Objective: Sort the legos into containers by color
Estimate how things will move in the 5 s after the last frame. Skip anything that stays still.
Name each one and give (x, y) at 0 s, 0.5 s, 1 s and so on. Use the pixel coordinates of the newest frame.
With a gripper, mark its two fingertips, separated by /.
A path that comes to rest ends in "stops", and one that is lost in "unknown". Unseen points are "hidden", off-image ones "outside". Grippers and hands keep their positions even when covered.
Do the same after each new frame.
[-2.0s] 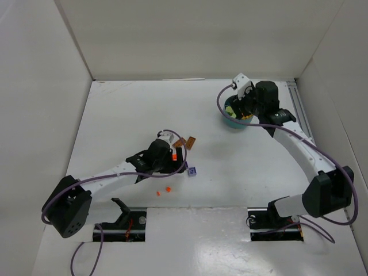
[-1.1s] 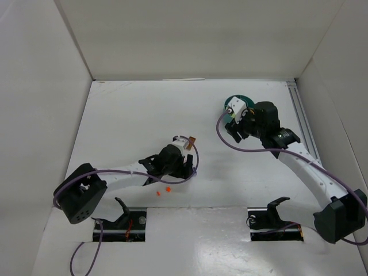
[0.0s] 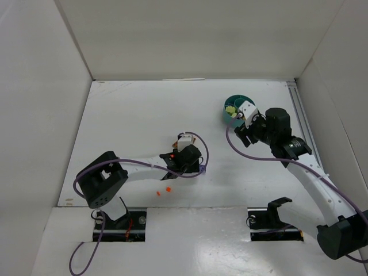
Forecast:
dark purple lego plate: hidden hidden hidden (206, 156) hidden hidden (225, 113) (233, 94) (236, 96) hidden hidden
robot's left gripper: (187, 165)/(197, 165) (187, 163)/(193, 162) (194, 160)/(200, 163) (200, 160)/(205, 165) (197, 159)/(202, 164) (195, 153)/(203, 160) (172, 147)/(192, 149) (166, 143)/(184, 141) stops
robot's right gripper: (236, 134)/(246, 122) (237, 134)/(247, 123) (226, 145)/(235, 131) (208, 158)/(212, 144) (199, 160)/(203, 153) (202, 152)/(203, 149) (225, 103)/(228, 101) (233, 92)/(235, 89) (236, 92)/(239, 89) (233, 97)/(235, 93) (232, 99)/(237, 91)

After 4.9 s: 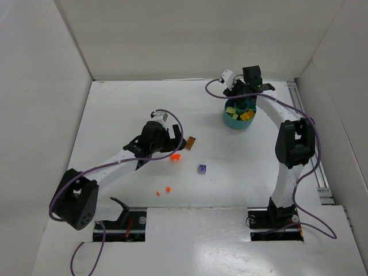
light purple square lego: (202, 169) (202, 169) hidden hidden hidden hidden hidden hidden hidden hidden (230, 106)
robot's left gripper: (168, 143)/(186, 142) (163, 145)/(180, 143) (154, 161)/(170, 156) (154, 166)/(170, 160) (154, 167)/(170, 161) (154, 167)/(170, 161) (155, 160)/(172, 155) (157, 155)/(175, 150) (156, 153)/(174, 149) (155, 155)/(173, 149) (151, 162)/(168, 155)
robot's right gripper: (232, 100)/(236, 93) (230, 98)/(237, 88) (203, 162)/(206, 149) (199, 172)/(201, 161) (200, 167)/(202, 161) (215, 132)/(219, 126) (225, 100)/(229, 95) (228, 100)/(232, 95) (227, 102)/(233, 95) (221, 100)/(228, 90) (199, 137)/(210, 131)

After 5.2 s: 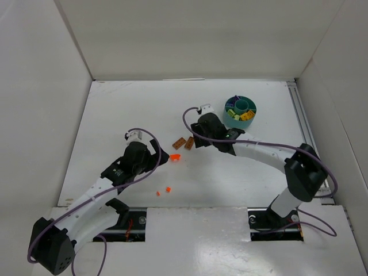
brown lego plate: (179, 143) (179, 143) (179, 144) (180, 143) (186, 146) (189, 147) stops
brown lego plate: (190, 143) (190, 143) (189, 143) (188, 142) (193, 146) (196, 146) (198, 147) (198, 147) (198, 147) (198, 147) hidden
robot's left gripper: (151, 163)/(168, 155) (151, 165)/(167, 158) (154, 167)/(169, 161) (154, 166)/(170, 160) (154, 166)/(170, 160) (155, 166)/(171, 161) (156, 166)/(171, 161) stops
robot's right gripper: (195, 140)/(207, 136) (183, 138)/(195, 139) (184, 138)/(195, 141) (185, 138)/(193, 140) (191, 141)/(200, 143) (194, 141)/(204, 143) (196, 139)/(206, 141) (196, 138)/(206, 141) (198, 138)/(204, 141) (199, 139)/(205, 141) (213, 124)/(219, 125)

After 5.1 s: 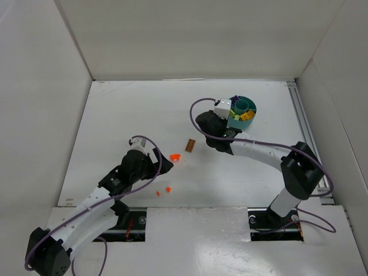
robot's left gripper: (156, 169)/(172, 164) (157, 164)/(174, 159) (160, 157)/(177, 153) (161, 155)/(178, 152) (162, 155)/(179, 152) (166, 147)/(184, 148) (182, 140)/(195, 143) (189, 140)/(195, 142) (192, 140)/(197, 141) (213, 100)/(218, 100) (238, 83)/(243, 84)
robot's right gripper: (214, 122)/(221, 123) (245, 97)/(251, 100) (245, 88)/(251, 91) (246, 90)/(251, 93) (244, 96)/(255, 101) (238, 89)/(252, 90) (251, 116)/(265, 115) (262, 125)/(276, 123) (269, 126)/(284, 124) (274, 131)/(291, 130) (279, 133)/(297, 133)

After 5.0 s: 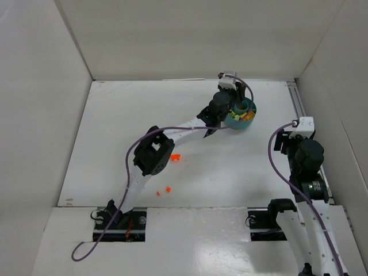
large orange lego: (175, 157) (175, 157) (175, 157) (175, 157) (175, 157) (175, 157) (175, 157) (175, 157) (174, 157) (174, 153) (197, 128)
robot's left gripper: (238, 83)/(243, 84) (244, 86)/(249, 87) (241, 89)/(246, 90) (236, 97)/(243, 99) (233, 88)/(249, 93) (180, 98)/(199, 95) (145, 157)/(161, 148) (142, 160)/(158, 151) (142, 164)/(158, 154) (142, 164)/(157, 154) (145, 162)/(160, 153)
robot's right gripper: (279, 133)/(297, 133) (278, 134)/(296, 135) (278, 134)/(296, 135) (278, 134)/(296, 135) (278, 134)/(296, 133) (244, 135)/(257, 125) (187, 155)/(189, 146) (178, 160)/(178, 149) (175, 161)/(174, 155) (173, 159)/(173, 159) (204, 117)/(204, 117)

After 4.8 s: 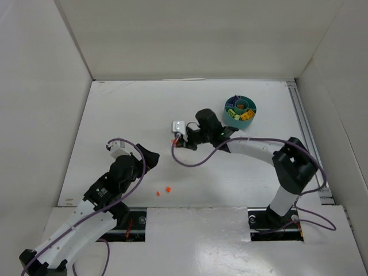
large orange lego: (175, 141) (219, 116) (250, 100) (252, 103) hidden hidden hidden hidden hidden hidden hidden
robot's left gripper: (143, 164)/(158, 154) (150, 159)/(166, 151) (158, 152)/(176, 147) (162, 150)/(180, 147) (163, 150)/(181, 147) (160, 158)/(177, 154) (161, 185)/(174, 183) (167, 188)/(175, 187) (164, 187)/(172, 186) (166, 188)/(170, 188) (175, 180)/(178, 180)
robot's right gripper: (176, 145)/(176, 145) (237, 107)/(237, 107) (249, 99)/(249, 99) (251, 101)/(251, 101) (249, 102)/(251, 101) (254, 97)/(259, 94) (249, 124)/(255, 120) (250, 131)/(256, 127) (250, 133)/(256, 128) (250, 133)/(256, 129) (256, 130)/(264, 126)

